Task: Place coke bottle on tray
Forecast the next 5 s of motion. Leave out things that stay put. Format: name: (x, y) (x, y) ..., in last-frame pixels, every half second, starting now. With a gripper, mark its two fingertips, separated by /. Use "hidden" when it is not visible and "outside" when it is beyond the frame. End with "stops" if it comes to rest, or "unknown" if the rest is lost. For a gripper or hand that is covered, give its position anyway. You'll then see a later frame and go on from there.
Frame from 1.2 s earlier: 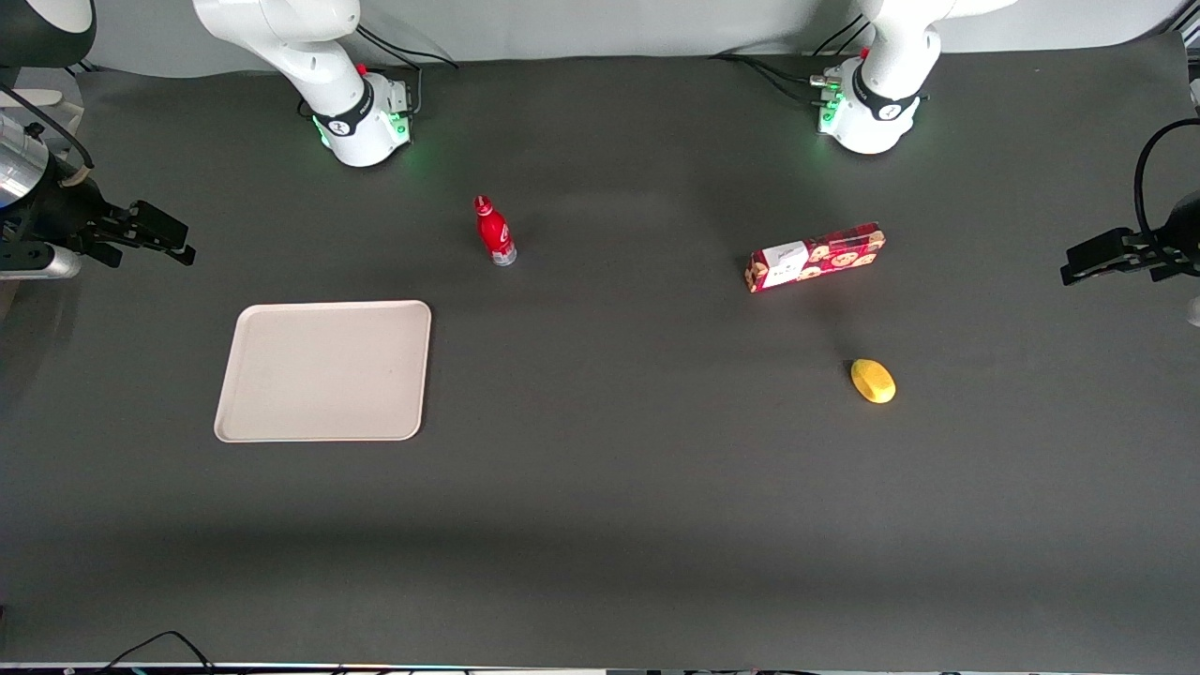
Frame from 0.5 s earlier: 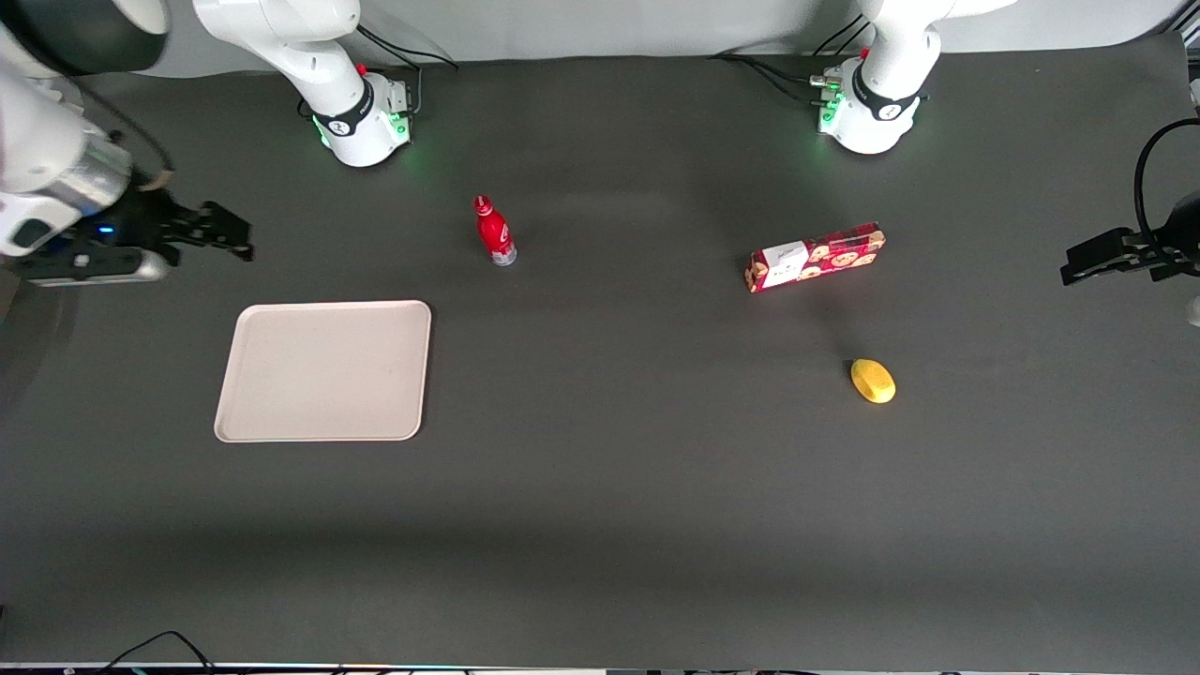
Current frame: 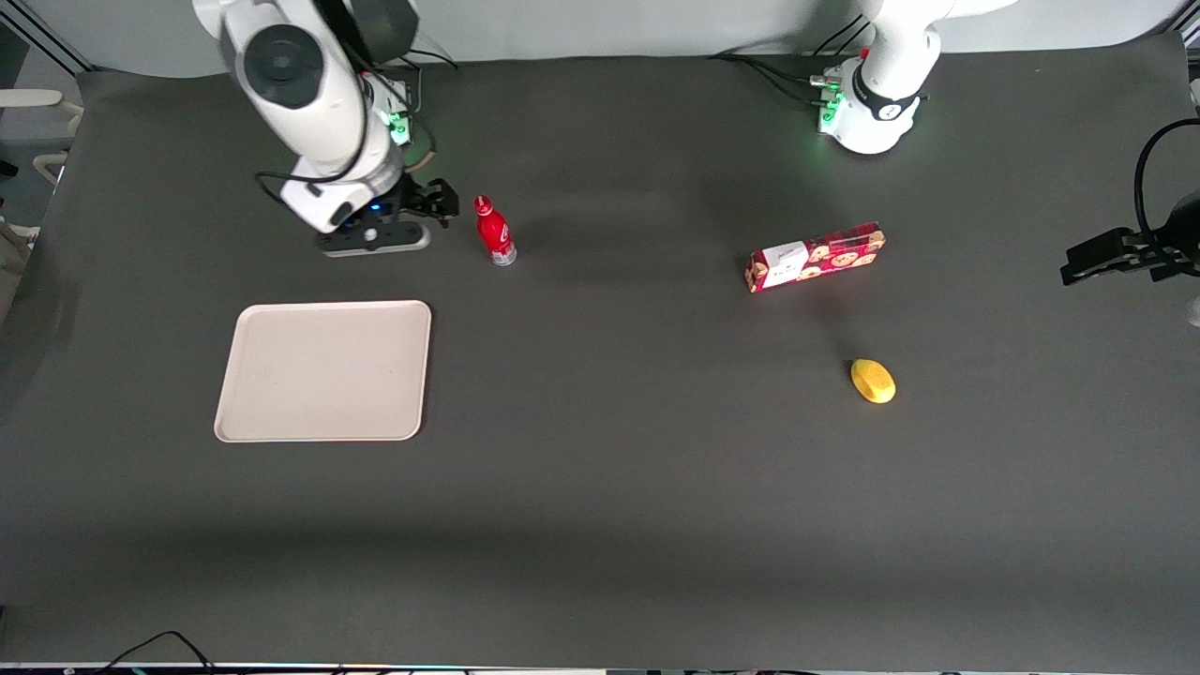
red coke bottle: (495, 232) (495, 232) (495, 232) (495, 232) (495, 232) (493, 232) (480, 240) (366, 253) (215, 268) (159, 341) (200, 364)
gripper: (383, 228)/(444, 222) (430, 208)/(486, 206) (449, 216)/(501, 213) (458, 213)/(509, 211) (463, 213)/(507, 212) (478, 215)/(497, 214) (470, 218)/(490, 218) (368, 222)/(393, 223) (177, 244)/(203, 242) (121, 331)/(146, 328) (167, 350)/(188, 346)

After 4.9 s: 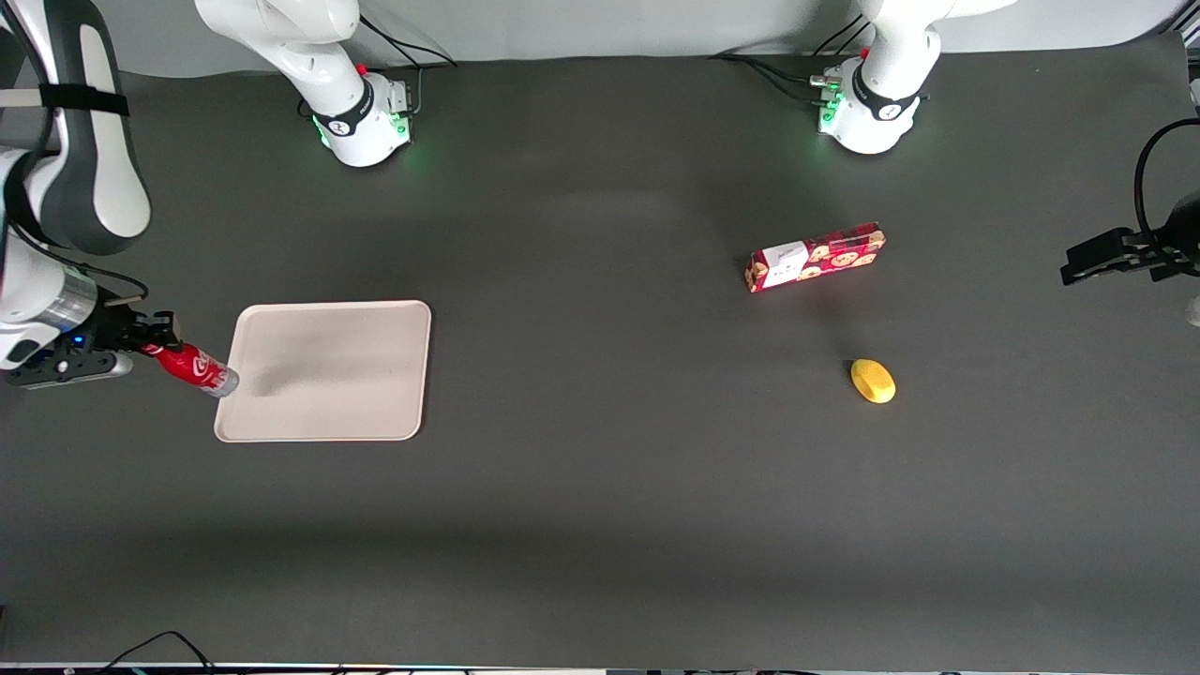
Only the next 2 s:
red coke bottle: (193, 366) (218, 359) (224, 360) stops
gripper: (156, 352)/(178, 348) (184, 345)/(204, 342) (188, 347)/(208, 344) (171, 352)/(216, 344) (137, 361)/(199, 351)

